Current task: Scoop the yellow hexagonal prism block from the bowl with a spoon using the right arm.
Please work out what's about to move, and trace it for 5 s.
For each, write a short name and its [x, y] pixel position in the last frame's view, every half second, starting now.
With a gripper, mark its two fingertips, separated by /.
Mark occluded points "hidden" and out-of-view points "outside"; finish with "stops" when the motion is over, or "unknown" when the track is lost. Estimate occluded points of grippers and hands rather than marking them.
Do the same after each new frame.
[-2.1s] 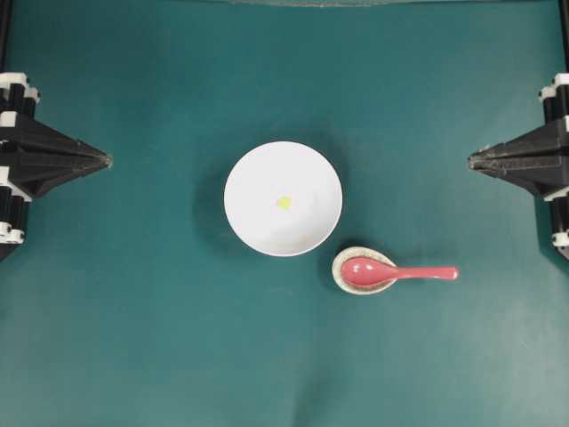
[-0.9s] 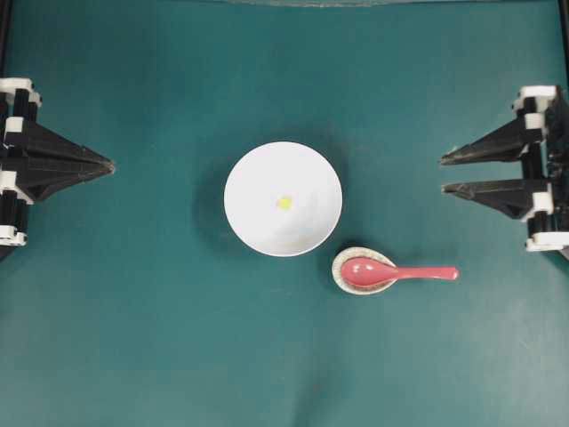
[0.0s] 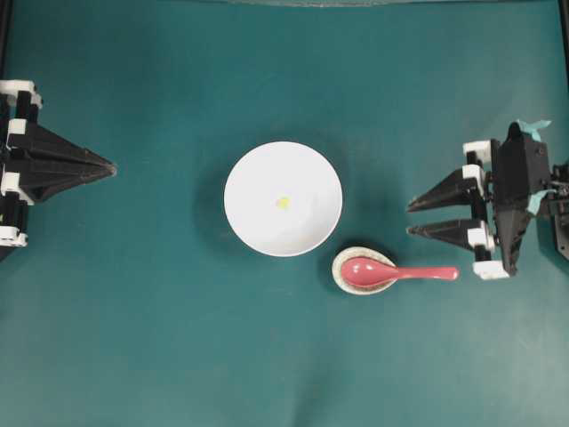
robot's right gripper: [416, 242]/[413, 197] [427, 270]/[422, 227] [417, 283]/[413, 242] [415, 284]/[412, 243] [415, 287]/[412, 246] [412, 290]/[409, 250] [412, 288]/[410, 249] [413, 292]/[410, 252] [412, 292]/[409, 251] [412, 291]/[409, 252] [411, 287]/[408, 257]

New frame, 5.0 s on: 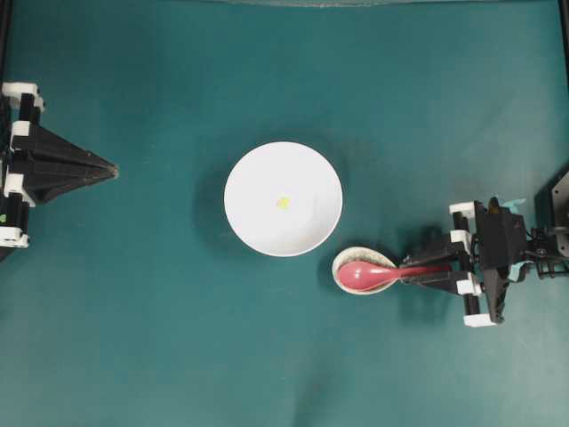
red soup spoon: [391, 273] [393, 268] [389, 220] [372, 168] [340, 176] [336, 177] [331, 188] [325, 202] [322, 207] [321, 198] [315, 198]
robot's right gripper: [411, 287]/[408, 257] [415, 281]/[411, 249] [414, 234]/[412, 199] [395, 176]/[398, 143] [356, 187]/[362, 158] [347, 190]/[354, 161] [354, 190]/[361, 161] [344, 218]/[348, 187] [335, 219]/[340, 190] [335, 208]/[343, 179] [331, 209]/[339, 181]

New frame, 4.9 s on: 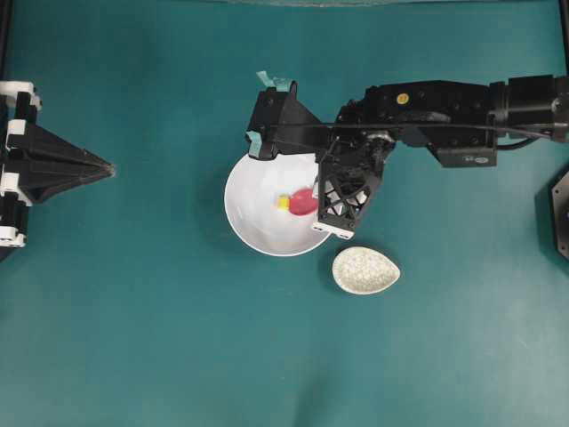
red soup spoon: [317, 198] [304, 196] [291, 194] [280, 194] [275, 191] [268, 189] [264, 187] [272, 189] [279, 191] [287, 191] [296, 182]
yellow hexagonal prism block: [284, 203] [269, 201] [254, 198] [242, 197] [236, 195] [230, 191] [227, 188] [237, 190] [247, 192] [256, 191] [263, 182]
white round bowl: [283, 198] [283, 198] [283, 198] [279, 197] [276, 196] [272, 194] [270, 193] [276, 195] [281, 197] [285, 199] [285, 199]
robot's right gripper: [334, 209]/[342, 181] [314, 206]/[322, 178] [299, 204]/[307, 176] [284, 200]/[293, 172] [279, 199]/[287, 171] [268, 195]/[276, 167] [265, 193]/[274, 165] [265, 188]/[273, 159] [288, 198]/[294, 168] [308, 206]/[313, 175] [320, 197]/[323, 164]

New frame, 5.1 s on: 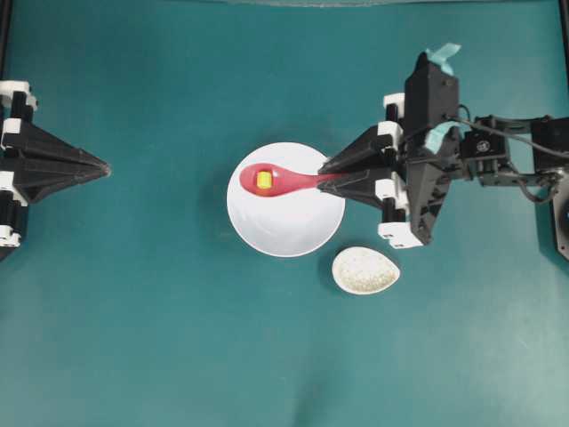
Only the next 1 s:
red soup spoon: [298, 181] [305, 166] [312, 151]
yellow hexagonal prism block: [264, 180] [271, 164] [277, 149]
robot's right gripper: [323, 196]/[326, 162] [328, 186]/[331, 152] [339, 167]/[343, 132]

